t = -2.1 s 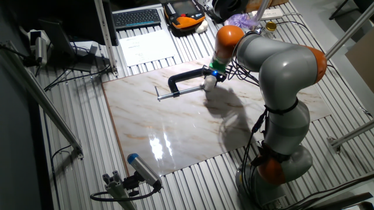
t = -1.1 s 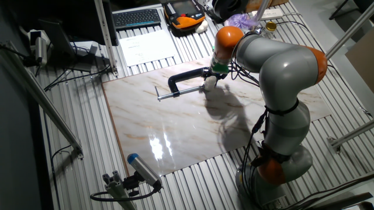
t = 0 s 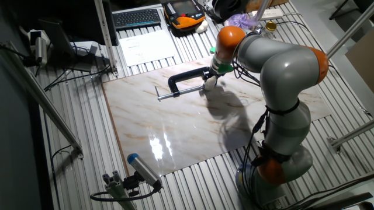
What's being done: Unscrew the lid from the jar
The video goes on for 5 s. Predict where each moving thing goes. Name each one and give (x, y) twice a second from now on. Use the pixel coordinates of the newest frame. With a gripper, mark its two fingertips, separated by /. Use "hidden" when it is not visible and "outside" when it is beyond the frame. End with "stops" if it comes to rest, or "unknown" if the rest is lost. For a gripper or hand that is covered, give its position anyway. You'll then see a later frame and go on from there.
gripper: (205, 80)/(214, 78) (205, 80)/(214, 78) (205, 81)/(214, 77) (205, 81)/(214, 77) (205, 82)/(214, 77) (206, 82)/(213, 76) (206, 83)/(213, 77) (204, 83)/(214, 76) (203, 77)/(216, 72) (204, 73)/(215, 71) (204, 72)/(215, 72)

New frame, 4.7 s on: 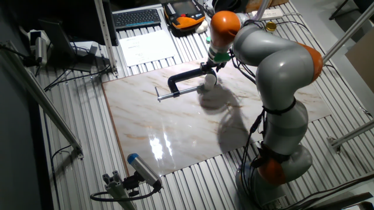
gripper: (204, 73)/(215, 71) (204, 72)/(215, 72) (205, 72)/(214, 73) (206, 72)/(215, 75) (204, 71)/(218, 77) (205, 71)/(218, 78) (206, 70)/(217, 79) (207, 69)/(216, 80) (208, 69)/(215, 80) stops

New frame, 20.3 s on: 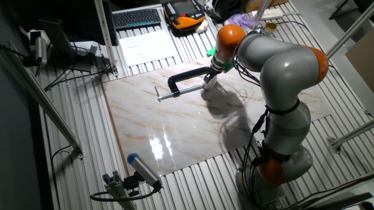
gripper: (206, 81)/(213, 75) (206, 81)/(214, 75) (206, 81)/(213, 75) (206, 82)/(213, 76) (205, 82)/(215, 75) (204, 79)/(217, 73) (204, 76)/(217, 72) (204, 75)/(216, 73) stops

